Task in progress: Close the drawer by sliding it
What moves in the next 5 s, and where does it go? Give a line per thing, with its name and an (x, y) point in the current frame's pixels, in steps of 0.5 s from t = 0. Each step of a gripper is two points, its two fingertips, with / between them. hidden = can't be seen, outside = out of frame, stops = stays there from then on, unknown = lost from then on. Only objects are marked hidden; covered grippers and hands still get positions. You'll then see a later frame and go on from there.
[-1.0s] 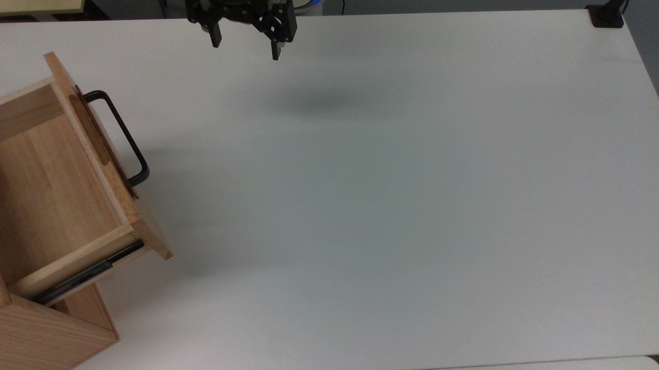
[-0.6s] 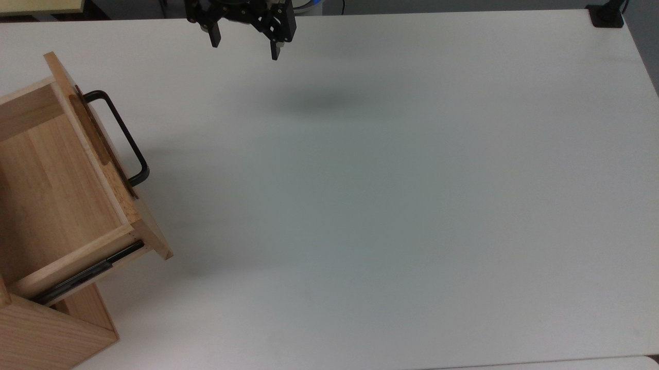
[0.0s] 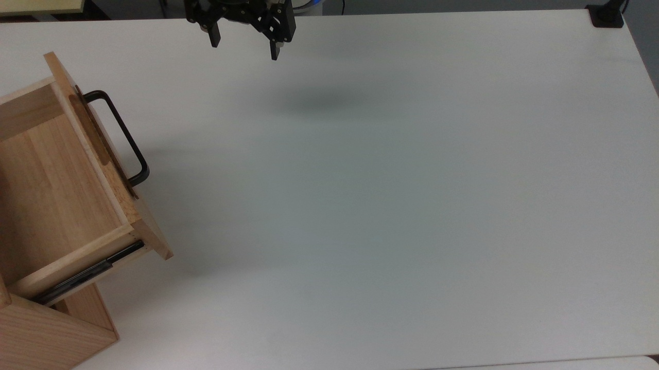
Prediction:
wooden drawer with black handle: (64, 185) (64, 185) (64, 185) (64, 185) (62, 186) (37, 204) (21, 243) (16, 247) stops
gripper: (220, 43)/(274, 55) (219, 43)/(273, 56) (239, 55)/(264, 69) (219, 91)/(224, 96) (158, 139)/(161, 145) (101, 168)/(104, 175) (30, 171)/(31, 178) (19, 174)/(23, 186) (47, 136)/(70, 166) (162, 77)/(214, 94) (208, 53)/(264, 59)

